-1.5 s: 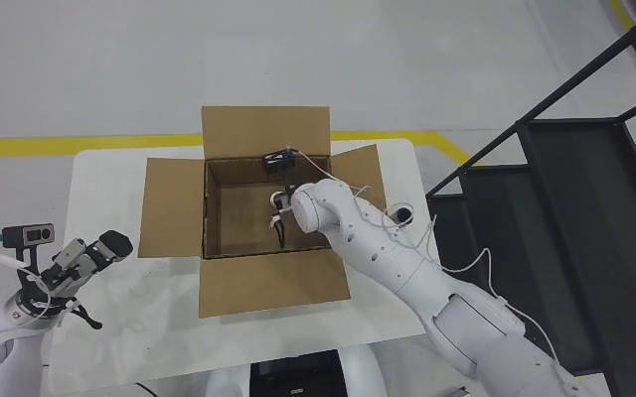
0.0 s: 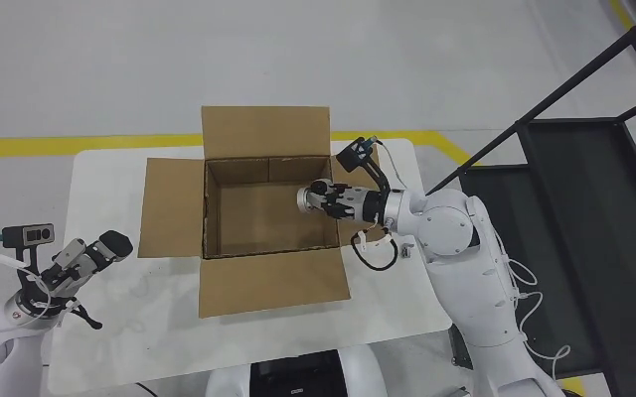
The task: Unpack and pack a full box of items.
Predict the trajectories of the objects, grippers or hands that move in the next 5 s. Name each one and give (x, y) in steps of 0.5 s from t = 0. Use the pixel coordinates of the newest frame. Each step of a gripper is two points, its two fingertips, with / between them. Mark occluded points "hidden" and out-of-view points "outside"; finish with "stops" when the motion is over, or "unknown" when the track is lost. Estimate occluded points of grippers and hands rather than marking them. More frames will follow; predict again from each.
white ring: (308, 199) (349, 232) (389, 264) (404, 271) (401, 279) (396, 278) stops
robot's right gripper: (306, 196)/(306, 196) (335, 202)/(335, 201) (392, 257)/(393, 257) (412, 268)/(413, 267) (405, 277)/(406, 277) (406, 272)/(407, 272) (394, 276)/(432, 262) (403, 269)/(446, 256) stops

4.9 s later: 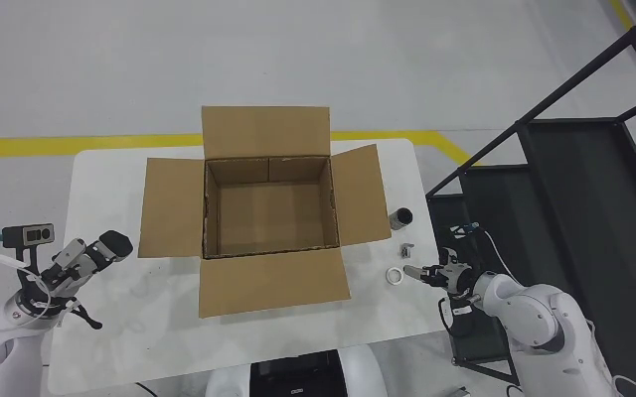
robot's right gripper: (401, 271)/(442, 256) (401, 271)/(442, 256) (401, 271)/(442, 256) (401, 271)/(442, 256) (401, 271)/(441, 257) (390, 279)/(431, 265) (390, 279)/(431, 265) (389, 279)/(431, 265) (372, 284)/(415, 273) (380, 277)/(408, 275) (390, 275)/(407, 276)

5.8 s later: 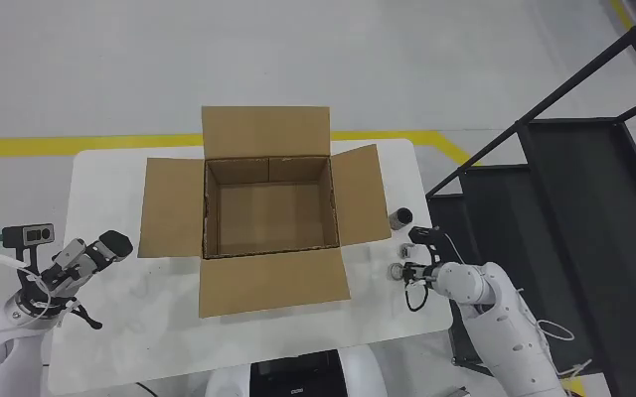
white ring: (396, 271) (369, 245) (341, 218) (316, 203) (295, 205) (294, 208) hidden hidden (291, 216) stops
robot's right gripper: (399, 272)/(400, 272) (430, 234)/(430, 234) (371, 212)/(372, 211) (311, 195)/(311, 195) (299, 201)/(300, 201) (300, 205)/(300, 204) (283, 217)/(300, 205) (285, 230)/(328, 198) (390, 234)/(420, 203) (387, 223)/(424, 217) (394, 244)/(434, 241)

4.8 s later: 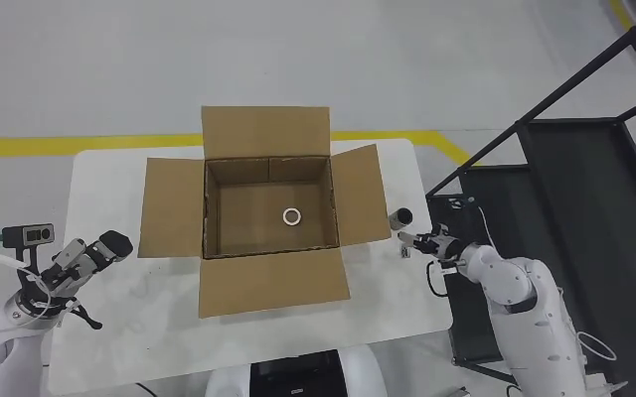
small metal bracket: (406, 250) (406, 250) (404, 251) (405, 233) (406, 216) (352, 206) (304, 207) (277, 211) (278, 223) (286, 237) (289, 243)
robot's right gripper: (396, 235)/(433, 231) (383, 244)/(425, 244) (396, 246)/(407, 247) (413, 242)/(414, 242) (427, 213)/(428, 212) (346, 201)/(347, 200) (287, 212)/(288, 211) (267, 211)/(283, 202) (277, 228)/(321, 196) (391, 195)/(433, 184) (389, 200)/(433, 202)

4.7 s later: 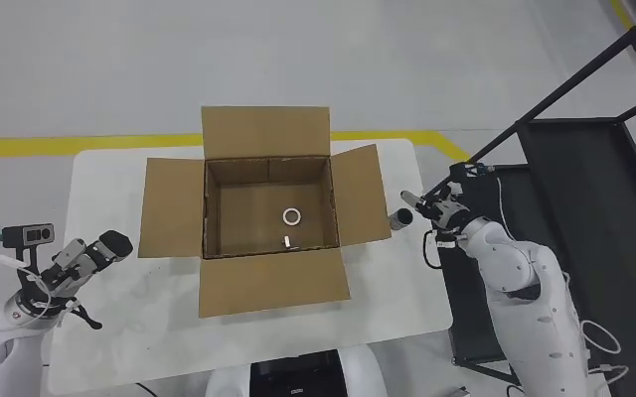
dark metal cylinder: (400, 218) (400, 218) (400, 218) (404, 216) (410, 204) (356, 196) (312, 198) (291, 201) (263, 201) (251, 203) (251, 207)
robot's right gripper: (399, 194)/(441, 193) (382, 203)/(426, 207) (379, 214)/(423, 219) (386, 214)/(408, 216) (422, 191)/(441, 193) (375, 181)/(397, 173) (288, 209)/(307, 194) (288, 209)/(307, 195) (270, 211)/(286, 196) (228, 216)/(242, 199) (242, 216)/(256, 202)

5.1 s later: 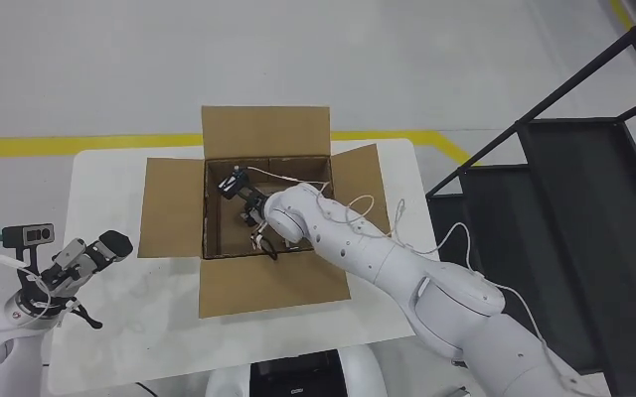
robot's left gripper: (127, 235)/(75, 244) (127, 235)/(75, 245) (127, 235)/(75, 245) (114, 226)/(75, 230) (104, 208)/(70, 210) (112, 201)/(91, 202) (159, 192)/(145, 187) (180, 180)/(149, 186) (231, 196)/(220, 203) (237, 212)/(236, 217) (241, 203)/(236, 215)
robot's right gripper: (243, 216)/(257, 202) (225, 210)/(259, 177) (225, 202)/(265, 159) (324, 175)/(352, 162) (330, 195)/(353, 181) (359, 177)/(377, 175) (385, 178)/(400, 189) (354, 188)/(358, 193) (317, 209)/(327, 213) (303, 222)/(322, 224) (307, 217)/(325, 218)

